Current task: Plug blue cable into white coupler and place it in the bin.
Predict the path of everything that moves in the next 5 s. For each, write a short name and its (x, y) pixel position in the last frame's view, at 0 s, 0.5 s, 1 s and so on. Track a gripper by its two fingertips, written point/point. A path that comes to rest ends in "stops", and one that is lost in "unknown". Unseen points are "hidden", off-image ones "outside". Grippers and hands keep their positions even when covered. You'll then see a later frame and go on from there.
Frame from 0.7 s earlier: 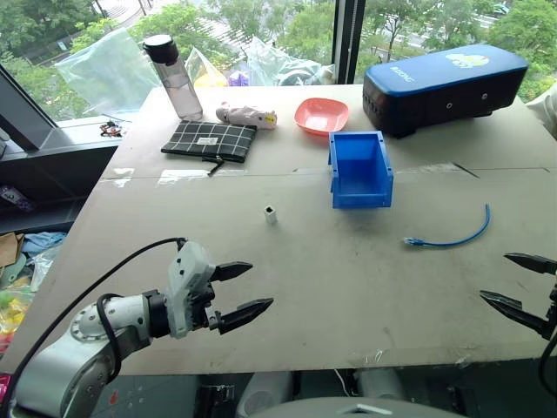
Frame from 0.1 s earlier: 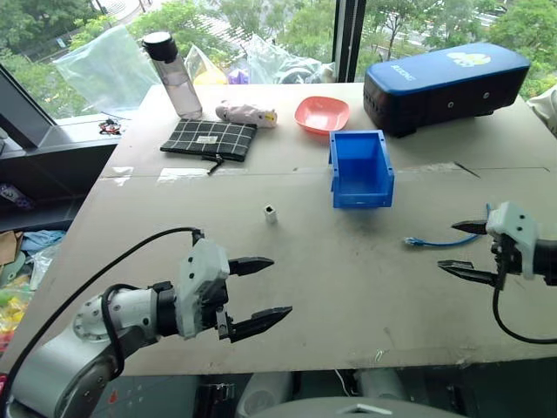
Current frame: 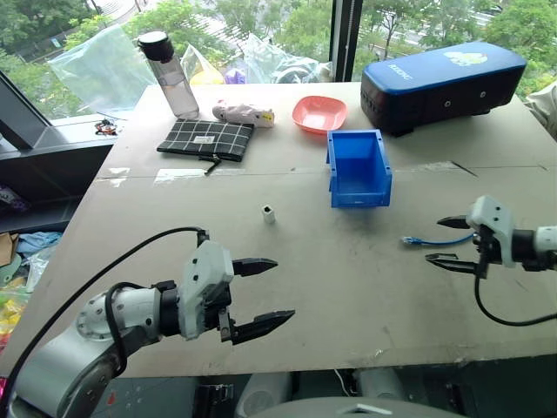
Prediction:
blue ethernet cable: (456, 240) (442, 242) (422, 246) (395, 253) (395, 253) (395, 239) (394, 222) (395, 206) (396, 198) (398, 197) (406, 198)
left gripper: (278, 264)/(296, 311) (284, 258)/(304, 307) (289, 251)/(310, 298) (296, 242)/(315, 281) (330, 233)/(341, 269) (343, 231)/(349, 256) (349, 230)/(352, 243) (352, 228)/(352, 232) (307, 216)/(317, 226) (249, 204)/(272, 220) (274, 212)/(285, 224)
right gripper: (436, 222)/(425, 257) (411, 235)/(406, 253) (386, 239)/(383, 256) (363, 233)/(356, 271) (417, 264)/(398, 303) (403, 254)/(388, 281) (371, 231)/(364, 244) (350, 215)/(348, 219) (349, 208)/(347, 211) (354, 206)/(352, 209) (359, 212)/(357, 216)

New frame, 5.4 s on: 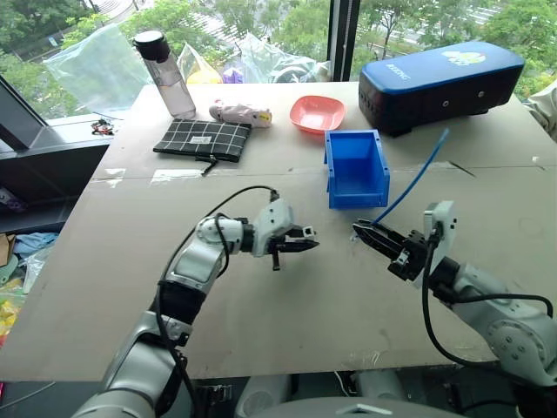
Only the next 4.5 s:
blue ethernet cable: (406, 191) (377, 189) (352, 190) (342, 187) (337, 190) (333, 192) (331, 187) (366, 143) (371, 120) (370, 136)
white coupler: (308, 233) (323, 243) (325, 246) (325, 247) (325, 248) (325, 248) (325, 240) (342, 202) (357, 175) (359, 184)
left gripper: (314, 233)/(319, 244) (331, 242)/(337, 255) (336, 245)/(343, 259) (336, 246)/(343, 260) (336, 246)/(343, 261) (336, 246)/(343, 261) (328, 242)/(336, 260) (301, 221)/(315, 248) (272, 197)/(296, 220) (258, 230)/(280, 255)
right gripper: (355, 221)/(352, 226) (343, 228)/(340, 235) (332, 233)/(331, 242) (329, 232)/(327, 241) (329, 234)/(327, 243) (328, 236)/(327, 245) (328, 227)/(327, 235) (340, 179)/(338, 185) (363, 152)/(359, 161) (419, 193)/(402, 227)

